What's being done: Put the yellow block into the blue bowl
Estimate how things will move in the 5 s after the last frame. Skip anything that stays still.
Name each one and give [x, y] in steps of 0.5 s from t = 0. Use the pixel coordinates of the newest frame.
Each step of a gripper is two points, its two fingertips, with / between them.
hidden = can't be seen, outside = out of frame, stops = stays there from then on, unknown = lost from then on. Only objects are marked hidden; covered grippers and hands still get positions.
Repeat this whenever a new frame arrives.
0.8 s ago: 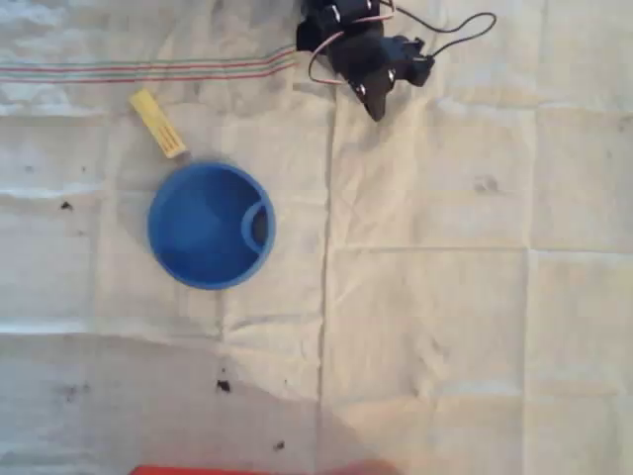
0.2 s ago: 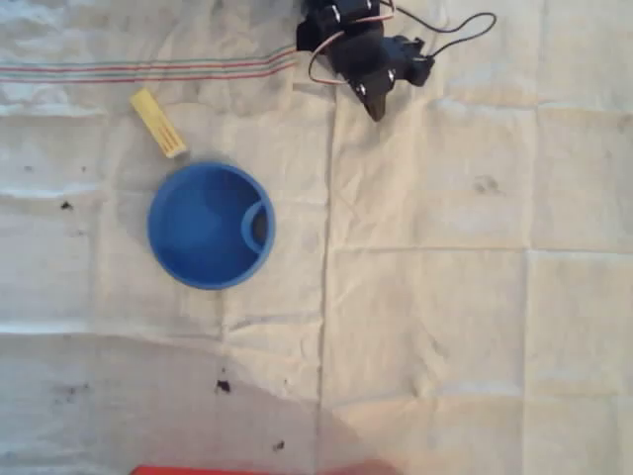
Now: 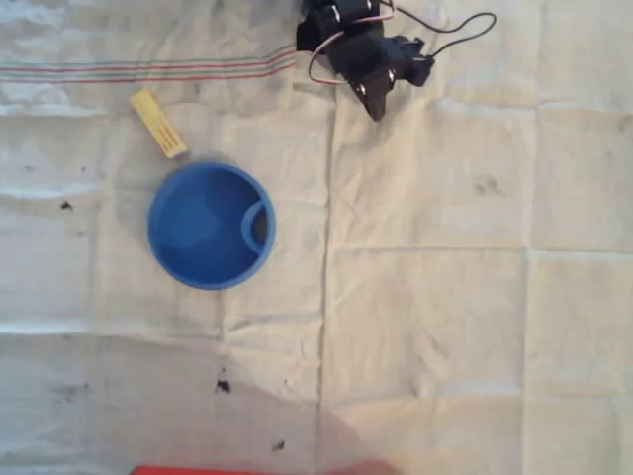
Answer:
gripper: [372, 115]/[373, 115] [374, 117]/[375, 117] [394, 117]/[394, 117] [288, 148]/[288, 149] [220, 93]/[219, 93] [193, 98]/[192, 98] [178, 105]/[177, 105] [168, 112]/[145, 115] [177, 112]/[132, 120] [183, 112]/[140, 120] [181, 122]/[138, 131]

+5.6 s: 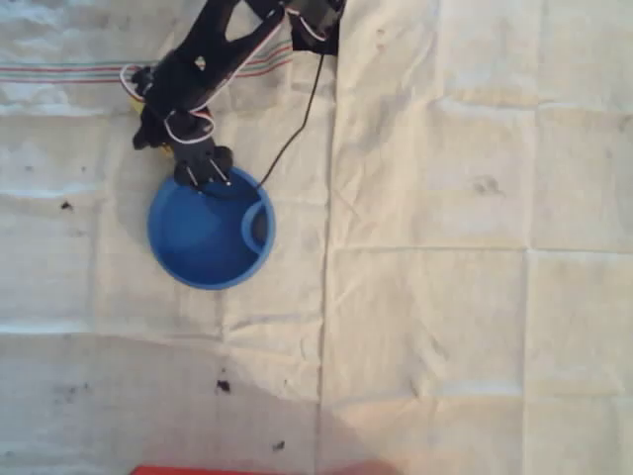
yellow block: [158, 124] hidden hidden hidden [192, 228] [200, 239] hidden [189, 233] stops
gripper: [194, 131]/[153, 143] [195, 130]/[189, 132] [199, 118]/[191, 120] [186, 190]/[179, 193] [213, 238]/[206, 243] [220, 249]/[214, 253] [224, 230]/[216, 236] [204, 221]/[162, 249] [208, 211]/[205, 213] [248, 163]/[248, 163] [287, 93]/[287, 93]

